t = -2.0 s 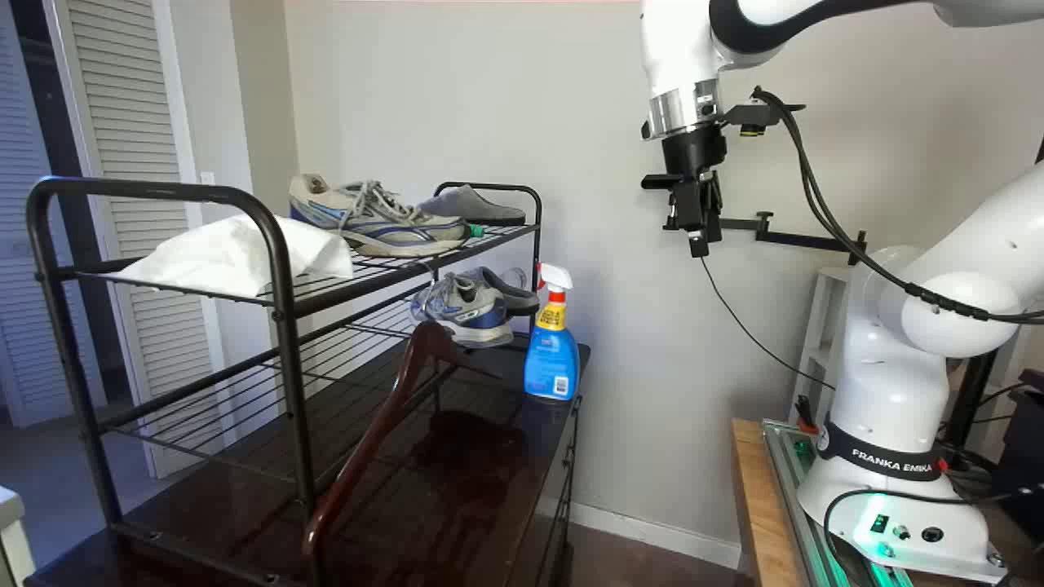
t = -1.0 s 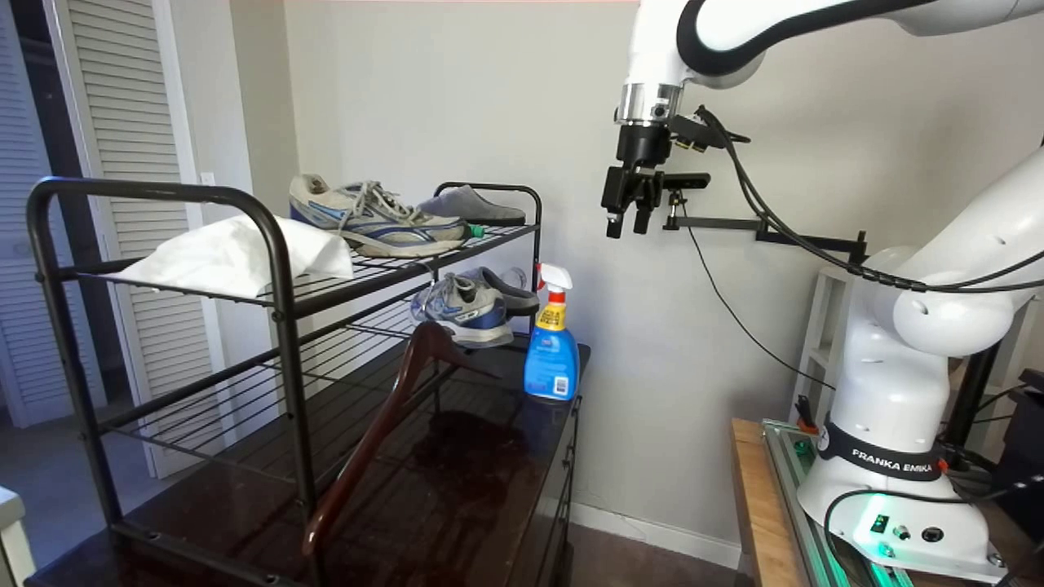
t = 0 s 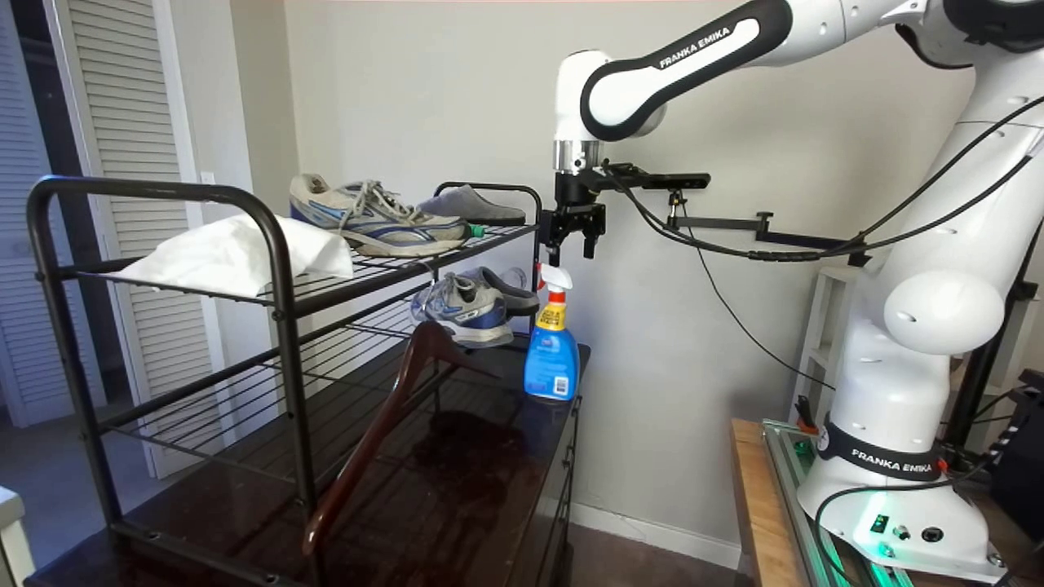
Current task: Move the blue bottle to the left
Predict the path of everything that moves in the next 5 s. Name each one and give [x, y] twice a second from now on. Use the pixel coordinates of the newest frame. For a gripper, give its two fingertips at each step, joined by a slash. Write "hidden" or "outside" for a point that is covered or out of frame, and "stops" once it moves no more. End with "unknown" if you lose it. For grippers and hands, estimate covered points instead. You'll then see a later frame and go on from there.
blue spray bottle: [553, 344] [553, 344] [553, 344] [553, 344] [553, 344] [553, 344] [553, 344] [553, 345] [562, 338] [574, 325] [574, 334]
gripper: [587, 258]/[555, 266] [579, 271]/[550, 277] [577, 275]/[547, 281] [576, 280]/[546, 286] [578, 288]/[548, 295] [572, 286]/[543, 293] [567, 292]/[549, 296] [564, 294]/[552, 297] [572, 286]/[560, 290] [584, 268]/[577, 272] [585, 269]/[586, 275]

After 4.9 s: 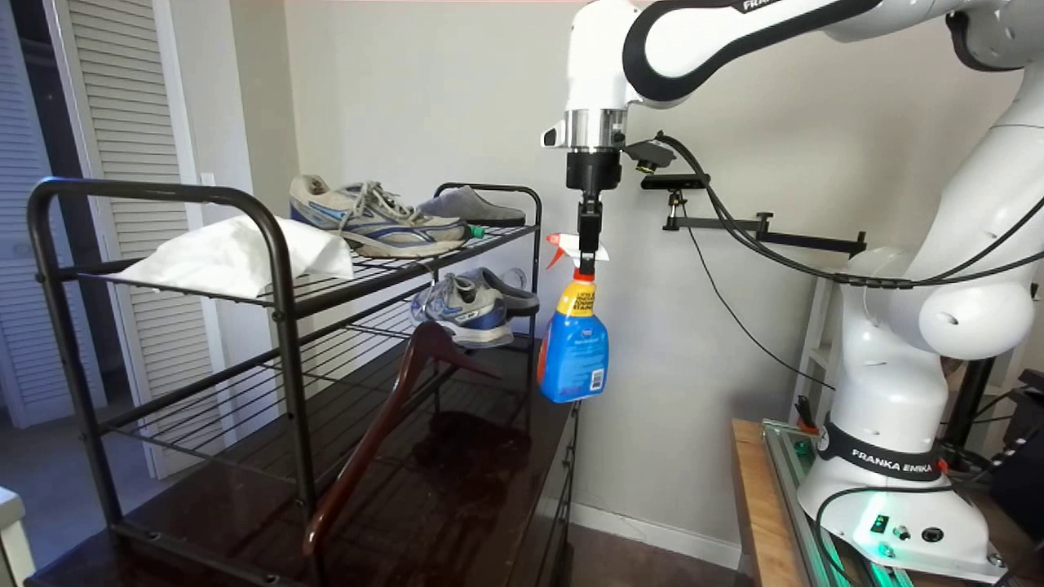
blue spray bottle: [574, 331] [576, 351] [566, 370] [555, 390] [511, 403] [474, 428] [452, 459] [454, 472] [446, 517] [431, 540] [413, 543]
gripper: [585, 268]/[585, 273] [584, 279]/[594, 286] [587, 290]/[598, 298] [564, 314]/[576, 324] [519, 316]/[533, 328] [483, 337]/[500, 351] [452, 368]/[471, 385] [464, 360]/[484, 377] [454, 410]/[473, 432] [443, 427]/[462, 452] [423, 426]/[439, 452]

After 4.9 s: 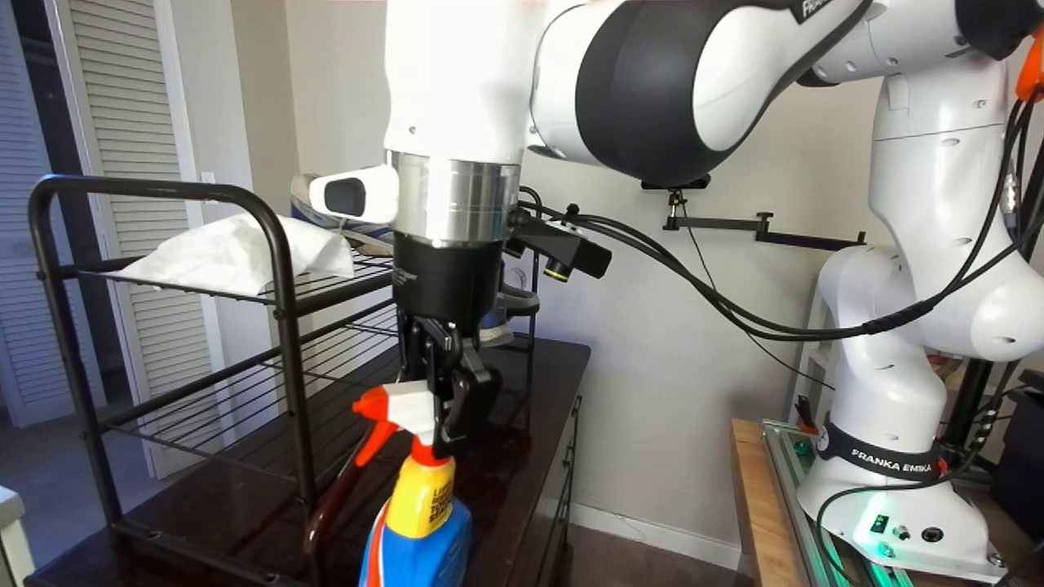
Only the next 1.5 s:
gripper: [426, 426]/[442, 451] [410, 420]/[430, 451] [402, 372]/[448, 431] [456, 342]/[494, 408]

